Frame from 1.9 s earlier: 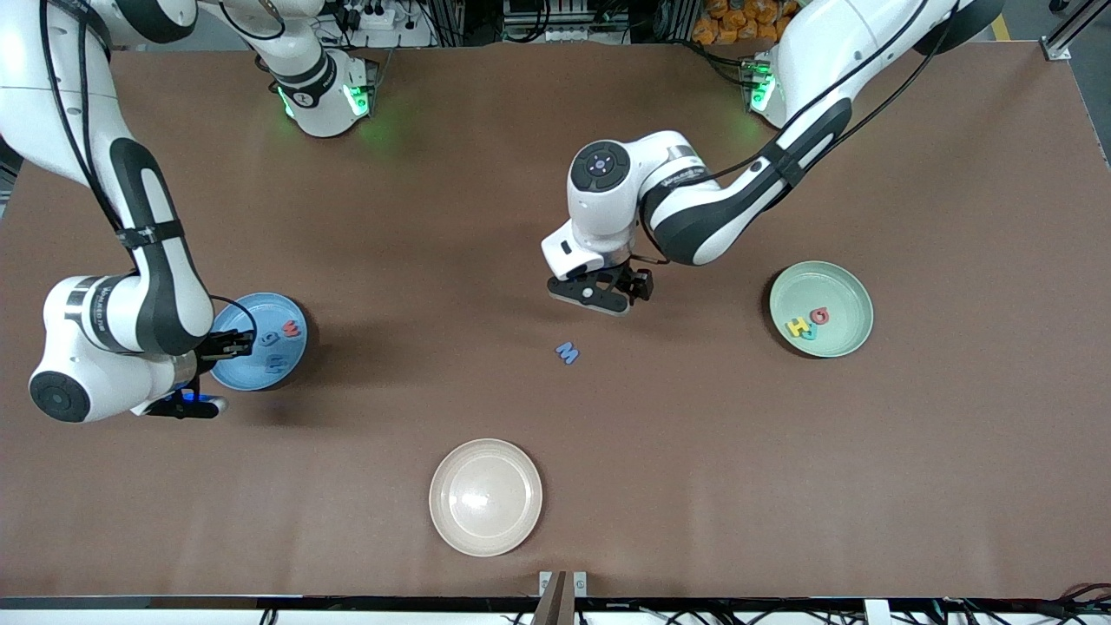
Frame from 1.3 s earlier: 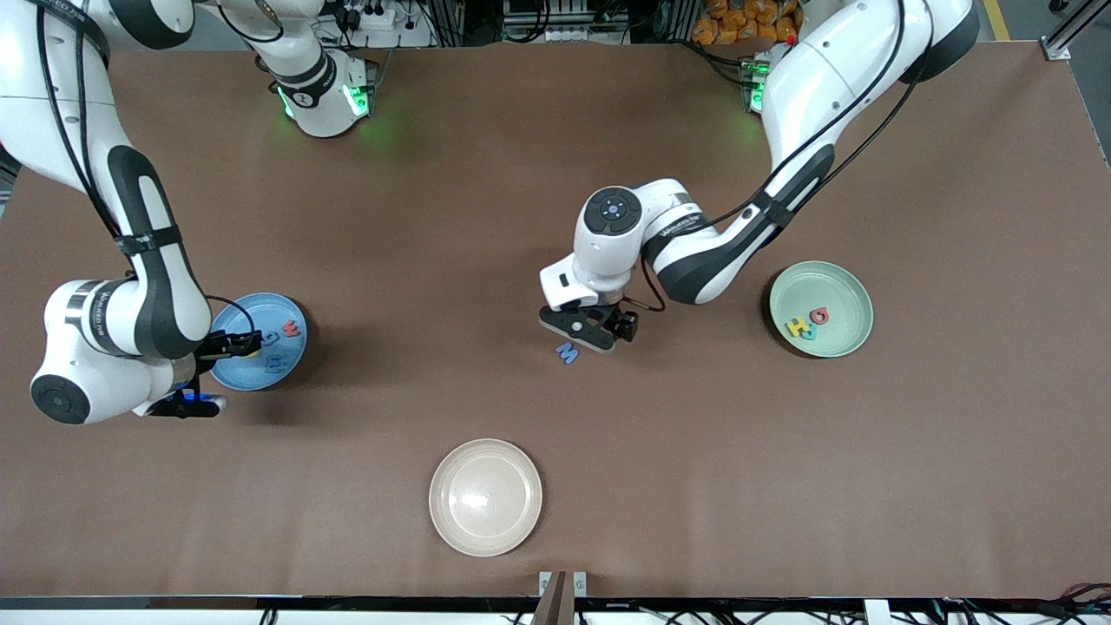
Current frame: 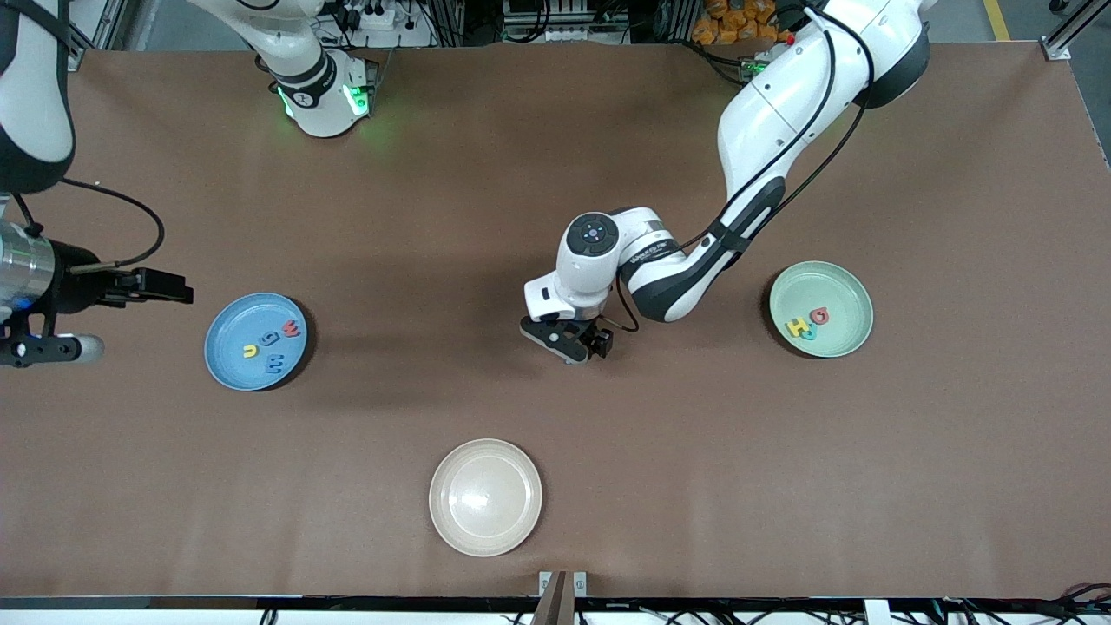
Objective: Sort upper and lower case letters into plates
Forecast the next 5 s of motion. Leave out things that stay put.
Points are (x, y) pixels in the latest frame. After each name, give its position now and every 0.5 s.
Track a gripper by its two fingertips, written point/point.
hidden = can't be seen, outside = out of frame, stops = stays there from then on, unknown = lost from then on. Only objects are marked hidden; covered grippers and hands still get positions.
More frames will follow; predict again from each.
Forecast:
robot's left gripper: (549, 332)/(588, 354) (544, 333)/(581, 355) (542, 336)/(579, 358) (542, 337)/(577, 359) (543, 339)/(575, 360) (549, 346)/(583, 367) (554, 352)/(588, 372) stops
robot's right gripper: (129, 299)/(191, 295) (147, 278)/(212, 275) (150, 277)/(216, 274) (166, 275)/(233, 269) (165, 257)/(232, 253) (169, 243)/(234, 240) (173, 241)/(238, 238) (161, 228)/(228, 224) (146, 215)/(216, 212) stops

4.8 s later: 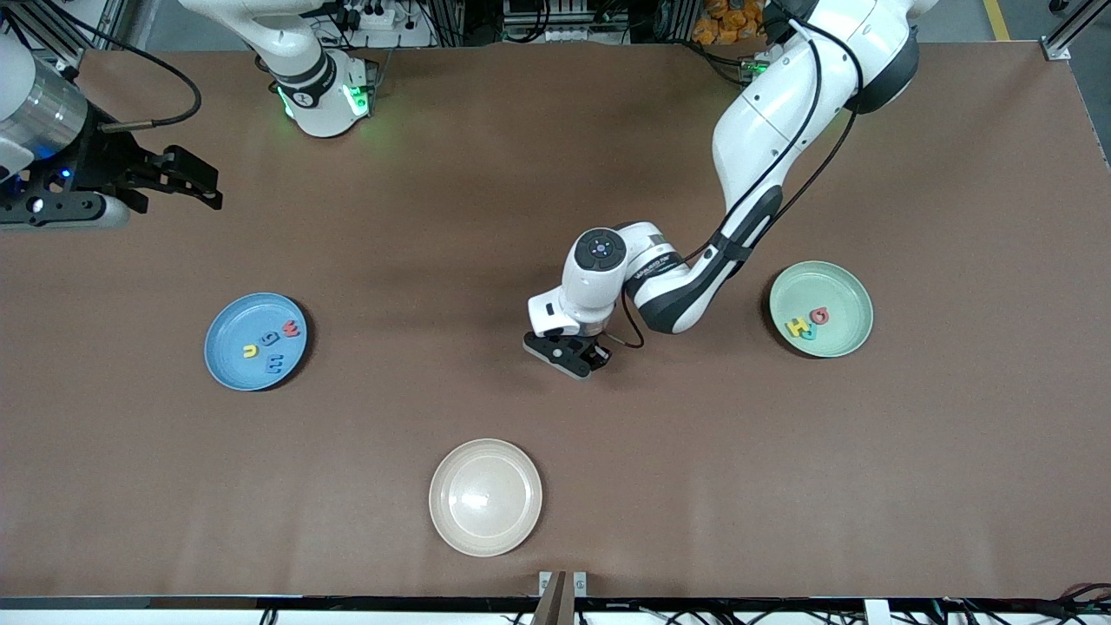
robot's left gripper: (559, 358)/(577, 368) (566, 352)/(584, 361) (616, 357)/(637, 367) (710, 355)/(732, 364) (794, 348)/(816, 353) (820, 340)/(840, 343) (811, 330)/(836, 334) (809, 332)/(855, 339) (853, 339)/(909, 345) (871, 329)/(933, 337) (857, 294)/(921, 297)

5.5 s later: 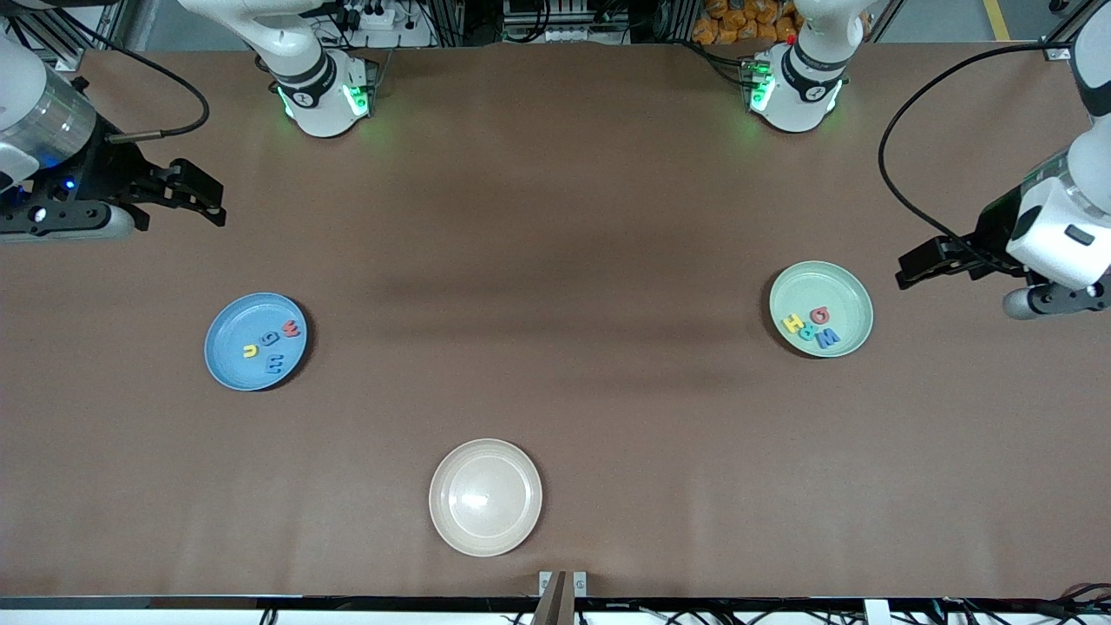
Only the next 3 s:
robot's left gripper: (900, 284)/(966, 274) (962, 270)/(1027, 251) (1011, 243)/(1079, 227) (995, 244)/(1062, 229) (975, 253)/(1039, 240) stops

